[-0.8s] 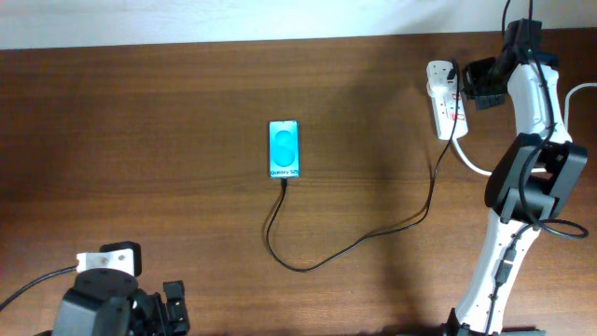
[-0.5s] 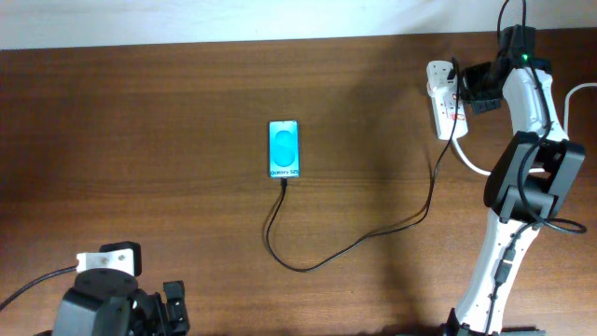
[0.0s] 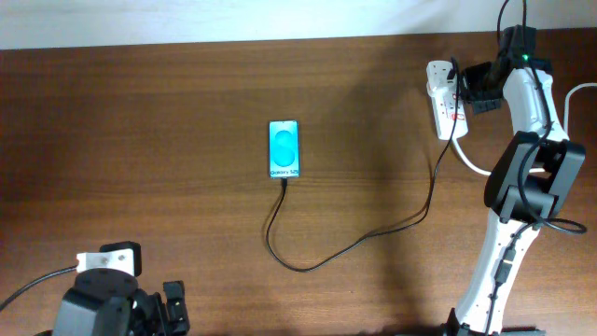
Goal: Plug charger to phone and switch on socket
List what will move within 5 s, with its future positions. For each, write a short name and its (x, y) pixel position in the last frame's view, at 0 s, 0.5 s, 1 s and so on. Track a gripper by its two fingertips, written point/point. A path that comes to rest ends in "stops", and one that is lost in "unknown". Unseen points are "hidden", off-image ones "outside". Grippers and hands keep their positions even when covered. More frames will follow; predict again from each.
robot's right gripper: (458, 94)/(458, 94) (454, 97)/(454, 97) (454, 96)/(454, 96) (455, 93)/(455, 93) (460, 91)/(460, 91) (458, 92)/(458, 93) (457, 93)/(457, 93) (453, 96)/(453, 96) (455, 101)/(455, 101) (539, 84)/(539, 85) (550, 120)/(550, 120)

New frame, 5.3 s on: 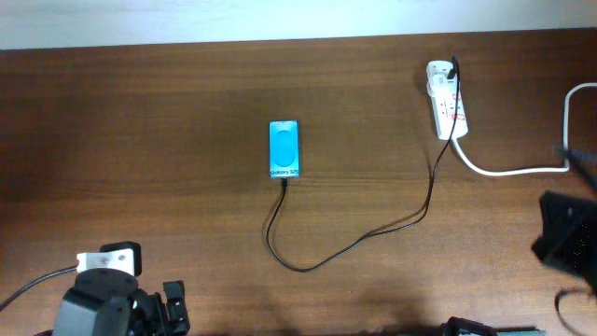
robot's left gripper: (120, 298)/(182, 287) (120, 298)/(182, 287) (120, 298)/(182, 287) (120, 298)/(182, 287) (120, 298)/(182, 287) (120, 298)/(183, 287) (120, 298)/(183, 287) (93, 280)/(151, 256) (135, 221)/(185, 211) (143, 216)/(193, 210) (144, 216)/(194, 211)
robot's right gripper: (544, 193)/(545, 194) (469, 308)/(532, 324) (452, 328)/(525, 326) (421, 205)/(475, 188) (427, 193)/(472, 187) (429, 198)/(474, 203) stops

